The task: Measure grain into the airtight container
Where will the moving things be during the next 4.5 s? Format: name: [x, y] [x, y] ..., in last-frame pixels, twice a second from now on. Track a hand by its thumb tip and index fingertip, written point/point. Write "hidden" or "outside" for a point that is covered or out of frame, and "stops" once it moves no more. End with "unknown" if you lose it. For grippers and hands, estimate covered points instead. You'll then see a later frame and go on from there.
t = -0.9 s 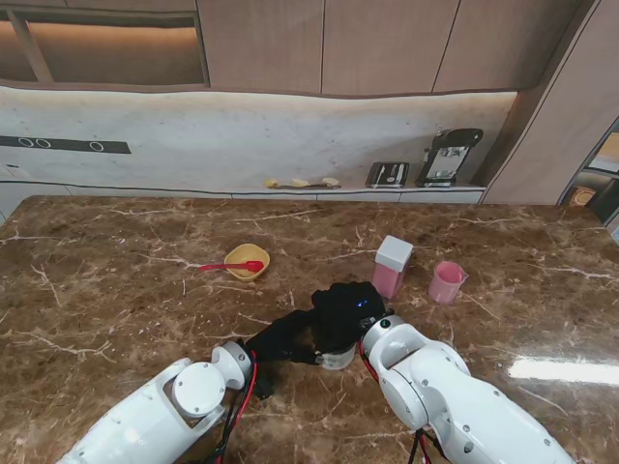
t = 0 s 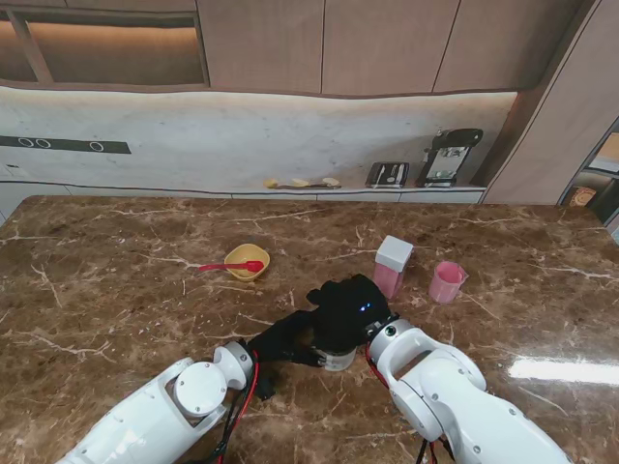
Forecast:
left hand: [324, 362]/[325, 312] [325, 361]/[324, 312] [322, 361]/[323, 312] [321, 360]/[323, 311] [323, 361]/[323, 312] [315, 367]/[319, 306] [299, 358]/[305, 284] [296, 352]/[299, 280] [292, 347]/[293, 276] [289, 342]/[288, 273]
right hand: [316, 343]/[309, 299] [329, 349]/[310, 313] [327, 351]/[309, 312] [318, 351]/[312, 304] [313, 347]/[311, 306] [312, 341]/[310, 290] [337, 329]/[339, 275] [356, 328]/[356, 276] [375, 327]/[372, 278] [390, 327]/[385, 279]

